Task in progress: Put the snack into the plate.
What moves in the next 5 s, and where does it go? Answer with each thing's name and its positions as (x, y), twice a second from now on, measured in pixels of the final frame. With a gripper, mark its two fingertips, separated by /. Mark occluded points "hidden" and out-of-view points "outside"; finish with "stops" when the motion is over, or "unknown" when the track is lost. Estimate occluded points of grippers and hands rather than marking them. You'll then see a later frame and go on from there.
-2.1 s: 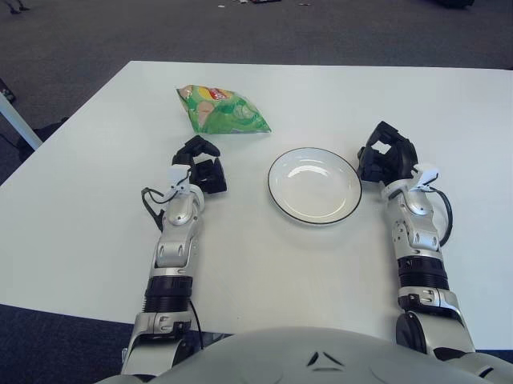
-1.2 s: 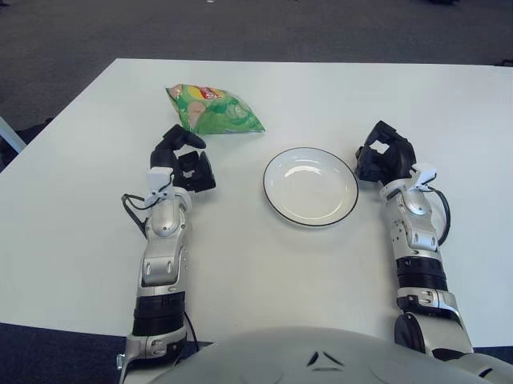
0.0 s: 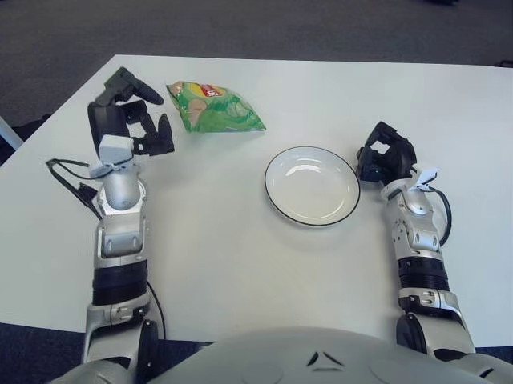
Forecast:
green bag of chips: (213, 110) (213, 110) (213, 110) (213, 110) (213, 110) (213, 110) (213, 110) (213, 110) (212, 109) (206, 109) (197, 109)
left gripper: (164, 114)/(162, 102) (165, 103)/(160, 89) (176, 93)/(172, 77) (189, 89)/(186, 72) (204, 99)/(201, 74) (221, 106)/(219, 68) (235, 113)/(235, 67) (241, 119)/(240, 74) (241, 127)/(240, 86) (231, 131)/(227, 96) (222, 133)/(215, 99)

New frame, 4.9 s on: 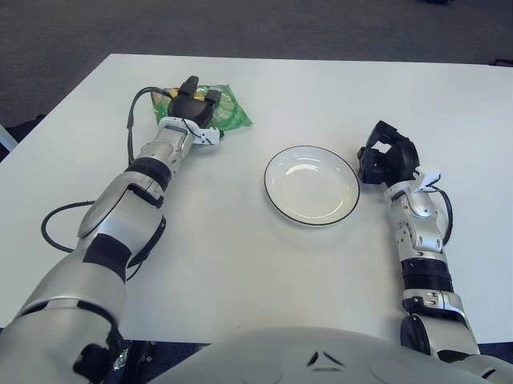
green bag of chips: (199, 109) (190, 110) (181, 113) (178, 115) (177, 115) (186, 103) (202, 85) (226, 86) (264, 102) (293, 116) (309, 127)
left gripper: (224, 133)/(216, 99) (215, 132)/(207, 98) (202, 131)/(197, 99) (197, 129)/(197, 99) (193, 127)/(197, 99) (201, 112)/(211, 87) (211, 96)/(227, 70) (231, 100)/(251, 74) (265, 116)/(288, 95) (291, 129)/(318, 112) (306, 138)/(335, 126)

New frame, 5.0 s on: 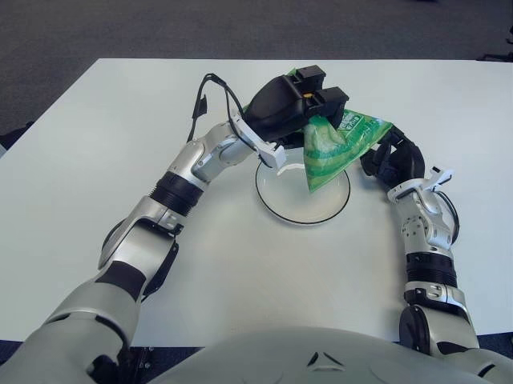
green bag of chips: (309, 127) (315, 133) (326, 150) (324, 155) (320, 163) (315, 168) (308, 170) (301, 167) (304, 165) (307, 164) (308, 163)
white plate with dark rim: (304, 185) (304, 185) (304, 185) (304, 185) (304, 185) (304, 183) (302, 179) (298, 174) (303, 172) (308, 170) (310, 170)
left gripper: (306, 138)/(335, 126) (310, 142)/(340, 131) (317, 158)/(348, 146) (315, 164)/(345, 153) (311, 172)/(342, 162) (305, 177)/(335, 169) (295, 181)/(326, 173) (285, 182)/(319, 168) (281, 191)/(331, 162) (276, 199)/(342, 156) (269, 192)/(338, 138)
right gripper: (366, 154)/(376, 147) (371, 152)/(384, 143) (370, 147)/(388, 136) stops

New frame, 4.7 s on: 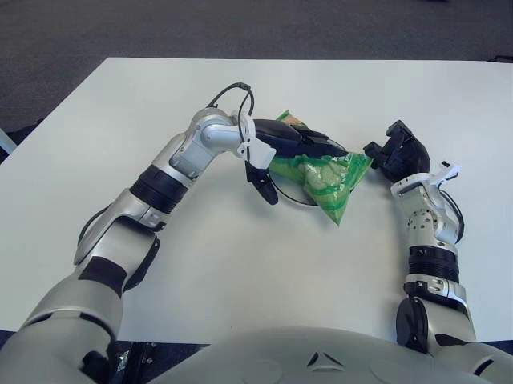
left gripper: (274, 202)/(347, 154) (265, 185)/(332, 128) (256, 168)/(317, 102) (245, 150)/(288, 78) (233, 131)/(250, 55) (226, 122)/(222, 60) (209, 111)/(202, 73) (202, 116)/(200, 94) (209, 135)/(212, 125) (209, 136)/(212, 128) (209, 137)/(212, 131)

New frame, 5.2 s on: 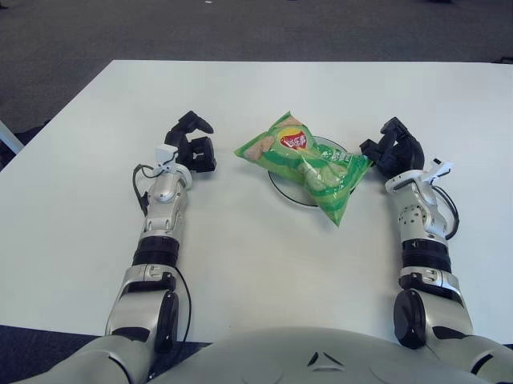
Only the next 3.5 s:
right gripper: (365, 142)/(382, 132) (365, 140)/(382, 131) (364, 141)/(382, 132) (364, 142)/(382, 132) (365, 144)/(377, 135) (367, 143)/(373, 137) stops

